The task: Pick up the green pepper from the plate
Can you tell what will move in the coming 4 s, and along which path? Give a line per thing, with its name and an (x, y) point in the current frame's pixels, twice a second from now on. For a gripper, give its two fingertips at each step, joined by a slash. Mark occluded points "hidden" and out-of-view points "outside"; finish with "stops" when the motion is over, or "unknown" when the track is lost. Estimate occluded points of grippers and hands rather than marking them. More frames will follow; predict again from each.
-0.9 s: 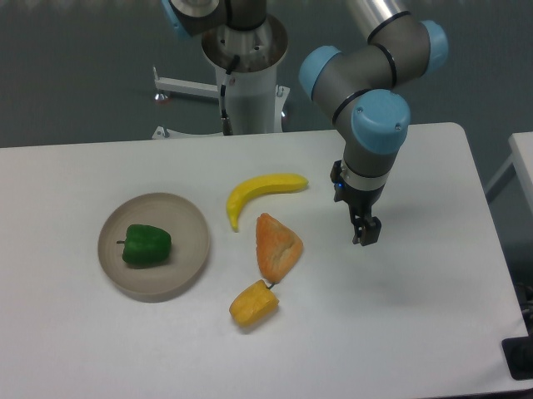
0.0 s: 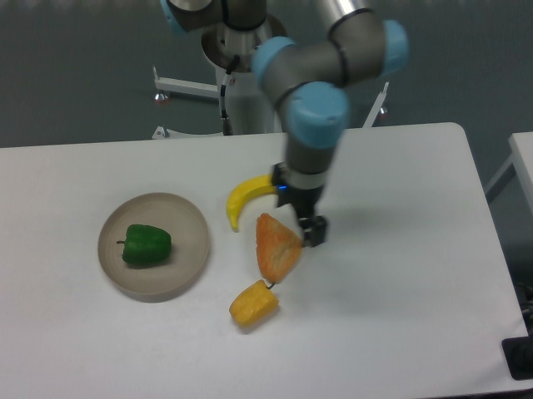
green pepper: (147, 245) (147, 245) (147, 245) (147, 245) (155, 242) (194, 228) (251, 217) (292, 217) (332, 217)
gripper: (301, 244)/(276, 208) (189, 249)/(175, 211) (155, 246)/(148, 209) (142, 256)/(137, 219) (143, 256)/(141, 236) (182, 231)/(180, 227) (271, 217)/(269, 213) (332, 217)/(330, 213) (342, 221)/(339, 216)

